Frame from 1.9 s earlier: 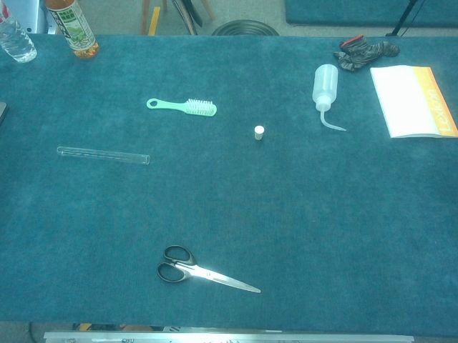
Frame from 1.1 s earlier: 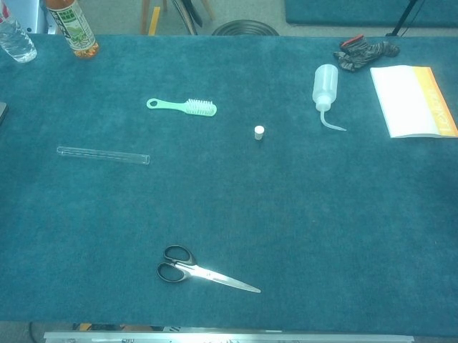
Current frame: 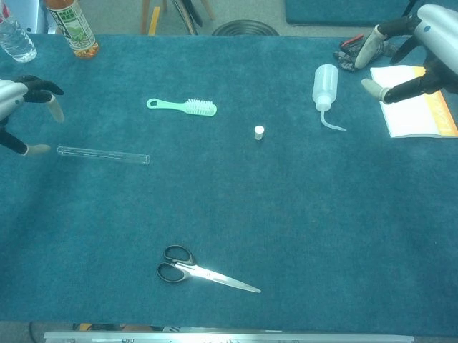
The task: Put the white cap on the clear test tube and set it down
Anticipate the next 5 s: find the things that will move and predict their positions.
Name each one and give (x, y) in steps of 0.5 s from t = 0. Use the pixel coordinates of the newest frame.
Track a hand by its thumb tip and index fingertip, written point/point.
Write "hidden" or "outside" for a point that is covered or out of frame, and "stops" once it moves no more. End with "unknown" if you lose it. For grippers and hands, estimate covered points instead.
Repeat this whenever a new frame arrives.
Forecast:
clear test tube: (103, 155) (103, 155) (103, 155) (103, 155) (103, 155) (103, 155) (103, 155) (103, 156) (98, 149) (90, 137) (81, 130)
left robot hand: (49, 148)/(61, 120) (61, 150)/(70, 127) (82, 156)/(81, 137) (91, 163)/(89, 145) (96, 163)/(96, 145) (99, 162)/(97, 147) (102, 163)/(100, 149) (104, 162)/(102, 150) (100, 155)/(98, 144) (91, 144)/(90, 132) (80, 138)/(81, 125)
right robot hand: (363, 81)/(359, 66) (360, 88)/(356, 73) (365, 91)/(361, 75) (368, 93)/(364, 76) (374, 91)/(369, 75) (381, 88)/(376, 73) (388, 86)/(384, 70) (393, 85)/(389, 68) (393, 84)/(389, 68) (379, 83)/(374, 68) (347, 93)/(341, 77)

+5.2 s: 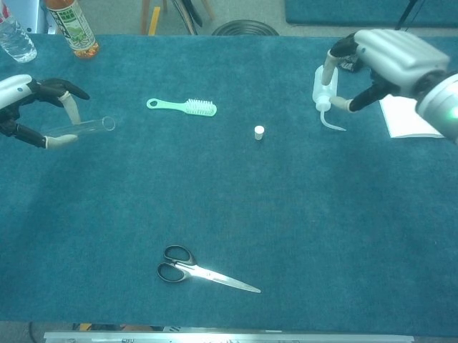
clear test tube: (77, 129) (76, 129) (75, 130) (74, 131) (74, 130) (73, 130) (72, 130) (71, 129) (69, 128) (75, 126) (92, 127)
white cap: (259, 132) (259, 132) (259, 132) (259, 132) (259, 132) (259, 132) (259, 132) (258, 132) (258, 129) (248, 101) (213, 69)
left robot hand: (76, 137)/(77, 124) (73, 138)/(74, 124) (72, 139)/(74, 125) (73, 139)/(74, 126) (72, 138)/(73, 125) (71, 137)/(72, 124) (70, 137)/(71, 124) (70, 138)/(70, 124) (69, 136)/(69, 123) (72, 135)/(73, 121) (88, 139)/(89, 124)
right robot hand: (331, 100)/(325, 84) (298, 115)/(292, 99) (281, 127)/(276, 111) (265, 134)/(261, 120) (259, 136)/(256, 123) (257, 136)/(255, 124) (257, 136)/(255, 126) (256, 136)/(255, 126) (256, 133)/(256, 123) (244, 106)/(246, 96) (207, 75)/(210, 63)

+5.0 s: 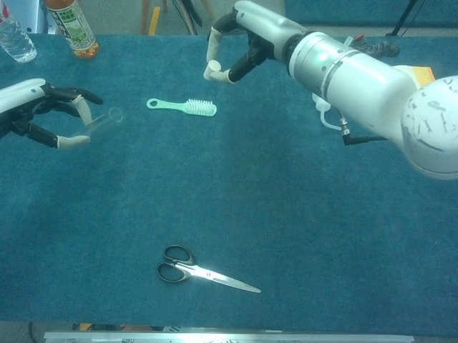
clear test tube: (92, 127) (109, 127) (118, 127) (121, 124) (122, 122) (122, 122) (123, 122) (124, 124) (123, 124) stops
white cap: (213, 69) (172, 56) (154, 58) (145, 68) (143, 78) (143, 84) (144, 86) (144, 88) (145, 93) (147, 98) (152, 103)
left robot hand: (88, 139)/(89, 124) (106, 138)/(108, 124) (113, 135)/(116, 124) (117, 133)/(120, 122) (118, 132)/(121, 122) (118, 132)/(120, 122) (119, 132)/(121, 123) (122, 133)/(124, 124) (121, 133)/(123, 123) stops
right robot hand: (207, 75)/(210, 63) (166, 62)/(170, 48) (148, 64)/(151, 50) (141, 74)/(142, 60) (140, 83)/(141, 70) (139, 89)/(141, 75) (142, 90)/(143, 77) (142, 92)/(143, 79) (143, 98)/(143, 84) (145, 103)/(145, 89) (146, 103)/(143, 87)

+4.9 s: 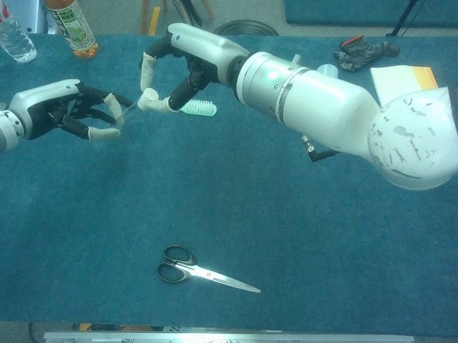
clear test tube: (121, 125) (119, 125) (118, 131) (119, 141) (124, 149) (124, 148) (122, 150) (125, 154) stops
white cap: (147, 99) (171, 120) (173, 132) (170, 148) (172, 157) (171, 155) (172, 147) stops
left robot hand: (119, 133)/(120, 123) (118, 132)/(118, 122) (116, 137)/(117, 126) (116, 146)/(117, 136) (122, 154)/(122, 144) (125, 153)/(125, 144) (127, 154)/(125, 146) (127, 154)/(130, 144) (120, 144)/(125, 134) (77, 109)/(88, 87) outside
right robot hand: (145, 104)/(145, 91) (150, 97)/(137, 71) (171, 81)/(156, 51) (205, 65)/(190, 34) (211, 65)/(197, 35) (214, 64)/(200, 35) (216, 63)/(202, 33) (220, 60)/(205, 31) (230, 59)/(215, 30) (293, 53)/(283, 20) (394, 68)/(386, 32)

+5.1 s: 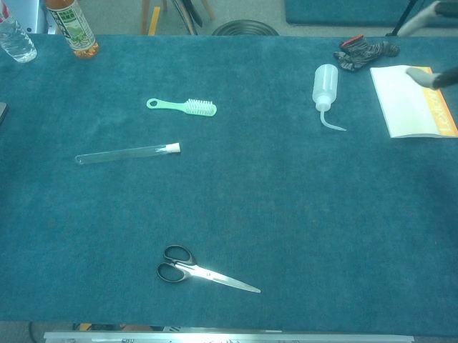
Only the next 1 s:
robot's right hand: (404, 47) outside outside

